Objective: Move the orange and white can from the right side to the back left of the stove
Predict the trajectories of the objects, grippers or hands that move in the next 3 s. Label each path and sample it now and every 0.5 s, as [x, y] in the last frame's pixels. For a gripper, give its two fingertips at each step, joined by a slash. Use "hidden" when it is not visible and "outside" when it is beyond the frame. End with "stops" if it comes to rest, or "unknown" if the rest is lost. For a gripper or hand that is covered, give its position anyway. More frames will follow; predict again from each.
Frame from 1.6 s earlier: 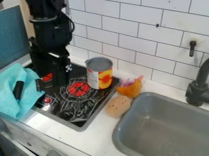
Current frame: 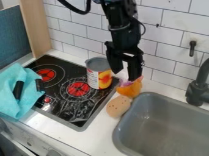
orange and white can: [99, 73] [99, 73] [91, 68] [82, 66] [78, 64] [72, 62] [67, 61]
black robot gripper: [116, 73]/[133, 81] [114, 74]/[130, 80] [102, 67]/[118, 72] [82, 62]/[98, 66] [70, 59]/[86, 62] [63, 53]/[79, 57] [57, 44]/[75, 49]

